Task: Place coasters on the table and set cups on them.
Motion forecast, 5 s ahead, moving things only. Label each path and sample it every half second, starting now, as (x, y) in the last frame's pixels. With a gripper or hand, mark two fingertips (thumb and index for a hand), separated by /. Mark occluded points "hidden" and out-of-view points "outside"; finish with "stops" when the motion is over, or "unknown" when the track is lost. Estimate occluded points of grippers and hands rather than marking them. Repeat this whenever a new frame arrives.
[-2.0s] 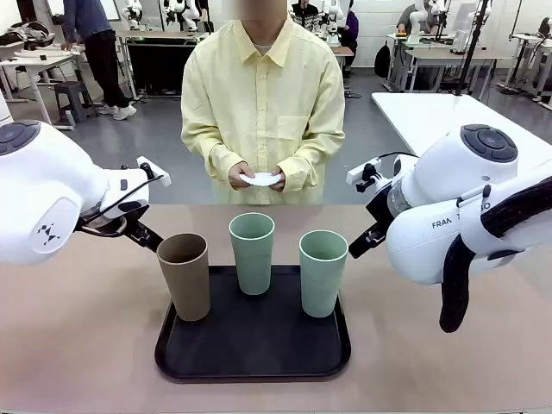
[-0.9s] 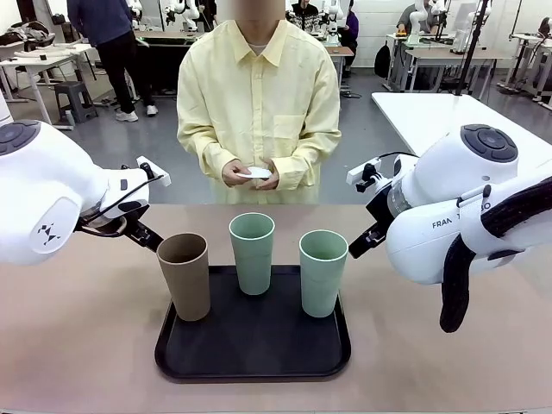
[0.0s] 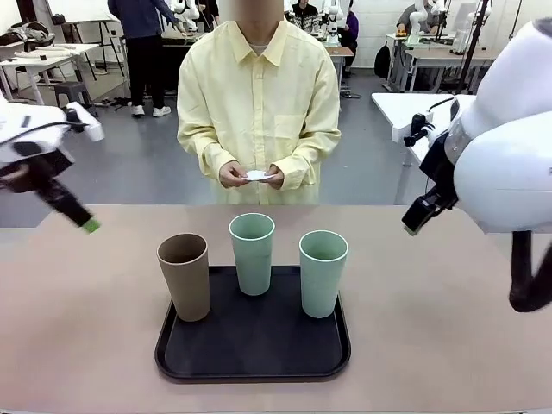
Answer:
white paper coaster: (256, 175) (257, 174) (256, 173) (256, 173) (256, 173) (255, 172) (256, 173) (261, 173) (259, 211) (259, 230) (258, 231)
white paper coaster: (257, 176) (258, 175) (257, 173) (257, 173) (257, 173) (256, 172) (257, 173) (266, 173) (282, 169) (287, 167) (274, 169)
white paper coaster: (257, 176) (258, 175) (257, 174) (257, 173) (257, 173) (256, 173) (257, 173) (266, 173) (282, 169) (287, 167) (274, 169)
hand on the left: (246, 176)/(250, 181) (244, 176)/(248, 180) (248, 172)/(248, 177) (248, 172)/(248, 177) (247, 172)/(248, 178) (245, 172)/(247, 177) (243, 173)/(248, 180) (250, 175)/(258, 181) (248, 206)/(249, 213) (249, 213)/(246, 221) (247, 183)/(247, 189)
hand on the right: (266, 173)/(260, 181) (263, 171)/(261, 180) (265, 169)/(261, 177) (265, 169)/(261, 177) (265, 168)/(262, 177) (264, 167)/(261, 176) (263, 168)/(263, 177) (273, 170)/(270, 177) (286, 167)/(283, 174) (290, 166)/(286, 172) (279, 166)/(274, 173)
robot's left gripper: (94, 227)/(69, 204) (26, 258)/(8, 229) (40, 251)/(30, 235) (29, 197)/(53, 219) outside/(17, 216) (4, 180)/(14, 223) (9, 180)/(15, 223) stops
robot's right gripper: (445, 207)/(409, 230) (480, 224)/(438, 255) (470, 220)/(430, 225) (494, 221)/(478, 190) outside outside stops

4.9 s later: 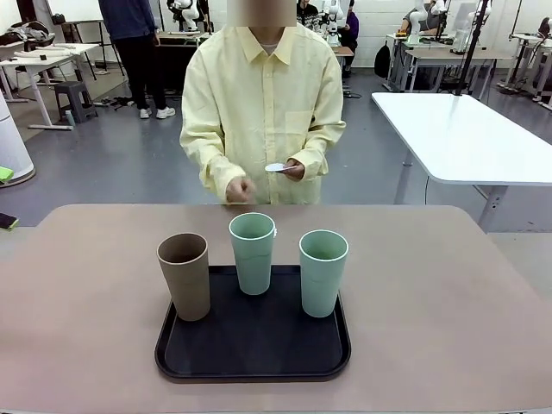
white paper coaster: (280, 167) (249, 173) (245, 175) (247, 176) (253, 167) (255, 166) (258, 164) (262, 165) stops
white paper coaster: (280, 167) (249, 173) (245, 175) (247, 176) (253, 168) (255, 166) (258, 164) (262, 165) stops
hand on the left: (249, 185)/(248, 192) (238, 173)/(241, 178) (234, 172)/(235, 178) (237, 173)/(241, 179) (241, 166)/(247, 172) (244, 165)/(249, 171) (247, 164)/(252, 170) (255, 165)/(256, 171) stops
hand on the right: (285, 166)/(279, 172) (255, 170)/(251, 177) (248, 165)/(248, 179) (253, 166)/(250, 180) (262, 165)/(258, 174) (264, 164)/(259, 172) (266, 162)/(259, 170) (272, 163)/(263, 171) (272, 165)/(264, 173) stops
robot's right gripper: outside outside outside (479, 174)/(482, 185) (472, 176)/(476, 188) (451, 155)/(465, 183) (428, 201)/(443, 235) (411, 223)/(425, 251) (414, 221)/(428, 250) (387, 229)/(404, 261) (366, 240)/(383, 270)

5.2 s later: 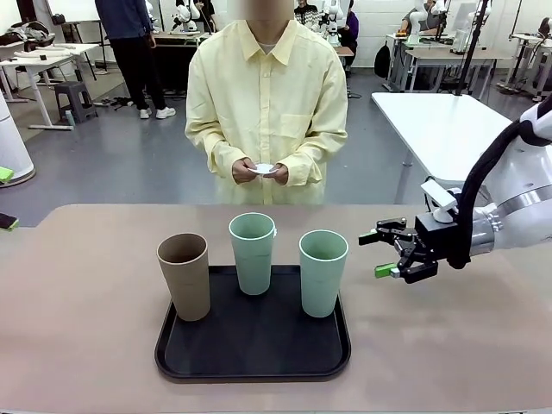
green plastic cup: (323, 273) (323, 273) (323, 273) (323, 273) (323, 273) (321, 272) (318, 270) (322, 245) (331, 194) (330, 182) (329, 168)
robot's right gripper: (359, 243)/(374, 272) (343, 254)/(358, 282) (333, 259)/(347, 287) (324, 264)/(340, 291) (318, 266)/(334, 294) (308, 267)/(324, 295) (304, 268)/(318, 292) (307, 256)/(317, 278) (324, 192)/(325, 207) (324, 188)/(324, 202) (319, 160)/(323, 173)

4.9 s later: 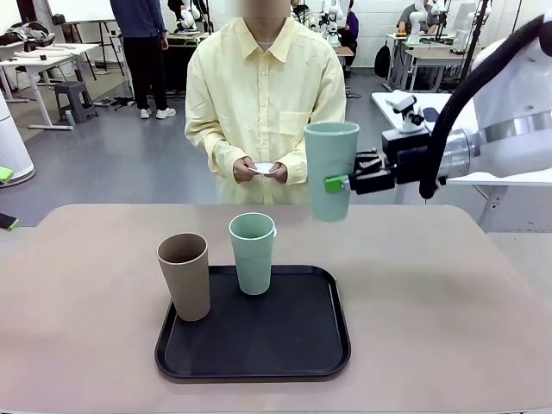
green plastic cup: (331, 170) (319, 158) (303, 161) (285, 168) (274, 173) (271, 170) (266, 178) (262, 192) (260, 198) (257, 203) (256, 204)
robot's right gripper: (322, 170)/(324, 183) (308, 151)/(316, 164) (291, 163)/(298, 180) (270, 173)/(273, 189) (268, 173)/(269, 188) (266, 170)/(268, 185) (259, 177)/(260, 191) (257, 193)/(257, 206) (255, 195)/(255, 208) (251, 202)/(251, 215) (252, 202)/(251, 215)

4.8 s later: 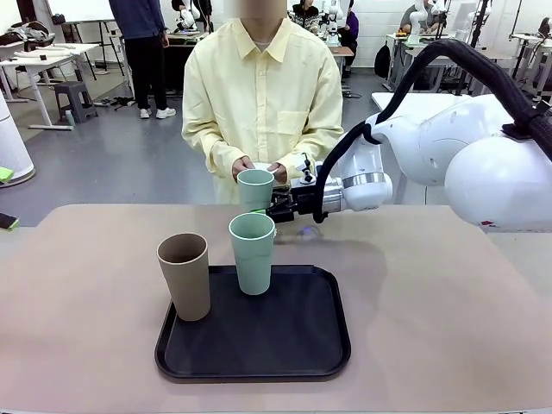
robot's right gripper: (252, 202)/(251, 215) (252, 202)/(251, 215) (255, 204)/(254, 218) (257, 206)/(256, 221) (259, 207)/(258, 221) (266, 205)/(264, 219) (271, 207)/(269, 221) (289, 204)/(285, 219) (339, 196)/(327, 212) (353, 186)/(339, 204) (353, 181)/(338, 199)

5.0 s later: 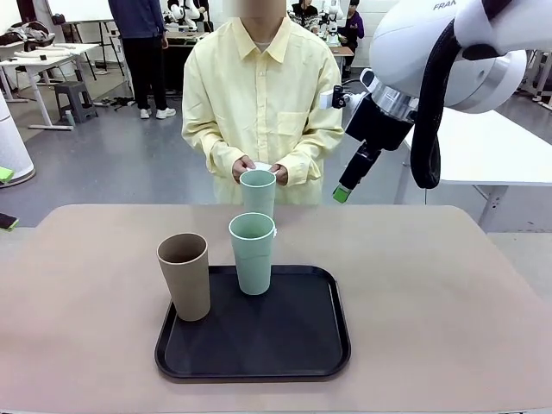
white paper coaster: (261, 167) (261, 166) (260, 166) (260, 167) (260, 167) (261, 168) (264, 170) (277, 170) (324, 188) (396, 238) (410, 250)
hand on the right: (270, 169)/(267, 176) (273, 168)/(268, 175) (273, 166)/(269, 173) (274, 165)/(270, 173) (273, 165)/(270, 173) (274, 166)/(270, 172) (280, 166)/(272, 172) (292, 167)/(284, 174) (334, 185)/(329, 190) (399, 233)/(404, 229) (365, 207)/(370, 208)
robot's right gripper: (353, 181)/(338, 199) (353, 182)/(338, 199) (358, 175)/(341, 191) (413, 140)/(401, 143) (494, 164)/(514, 149) (511, 208)/(529, 185) (519, 236)/(538, 208) stops

